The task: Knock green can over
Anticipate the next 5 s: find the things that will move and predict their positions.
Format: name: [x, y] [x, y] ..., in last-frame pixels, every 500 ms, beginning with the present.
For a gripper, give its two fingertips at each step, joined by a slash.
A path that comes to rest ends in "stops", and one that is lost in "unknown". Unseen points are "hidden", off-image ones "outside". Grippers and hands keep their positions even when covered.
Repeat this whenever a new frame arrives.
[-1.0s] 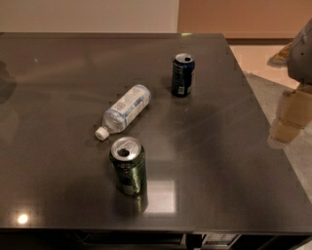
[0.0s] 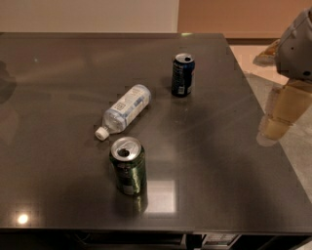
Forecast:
green soda can: [129, 166] [129, 166] [129, 166] [129, 166] [129, 166] [128, 166] [128, 165] [135, 156] [152, 139] [168, 133] [184, 127]
robot gripper: [264, 143]/[253, 62] [235, 153]/[220, 72] [199, 173]/[183, 88] [167, 193]/[153, 104] [147, 202]/[136, 113] [133, 201]/[126, 124] [119, 184]/[116, 144] [125, 170]/[123, 133] [143, 152]/[141, 116] [163, 147]/[159, 113] [182, 143]/[176, 110]

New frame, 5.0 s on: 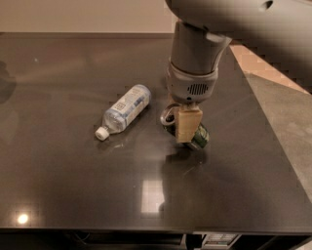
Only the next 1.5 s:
green soda can: [184, 127] [190, 127] [183, 138] [175, 148]
robot gripper: [182, 143]/[176, 110] [189, 144]/[180, 113] [197, 153]/[183, 108] [203, 162]/[185, 104]

